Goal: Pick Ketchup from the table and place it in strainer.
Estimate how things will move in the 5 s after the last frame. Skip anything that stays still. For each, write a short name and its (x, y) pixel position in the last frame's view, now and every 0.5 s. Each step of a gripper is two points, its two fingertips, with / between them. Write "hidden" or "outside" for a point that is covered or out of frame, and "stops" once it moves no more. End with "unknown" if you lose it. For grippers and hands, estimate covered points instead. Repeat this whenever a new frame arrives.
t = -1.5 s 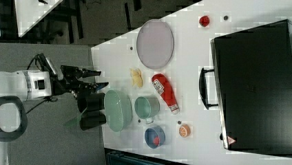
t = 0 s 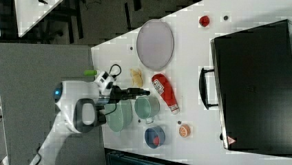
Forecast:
red ketchup bottle: (165, 93) (165, 93) (164, 93) (161, 92) (156, 91) (118, 87) (100, 91) (103, 103) (106, 111) (112, 110) (117, 109)
black two-finger gripper: (150, 93)/(147, 92) (159, 92)/(156, 91) (169, 92)/(165, 90) (168, 91)/(164, 89) (164, 91)/(160, 89) (126, 87)/(122, 86) (107, 92)/(104, 91) (109, 105)/(106, 103) (109, 111)/(106, 109) (104, 103)/(102, 105) (100, 95)/(99, 101)

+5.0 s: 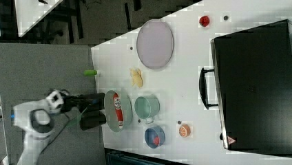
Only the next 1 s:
black two-finger gripper: (100, 96)/(99, 101) (102, 91)/(105, 103) (104, 86)/(111, 106)

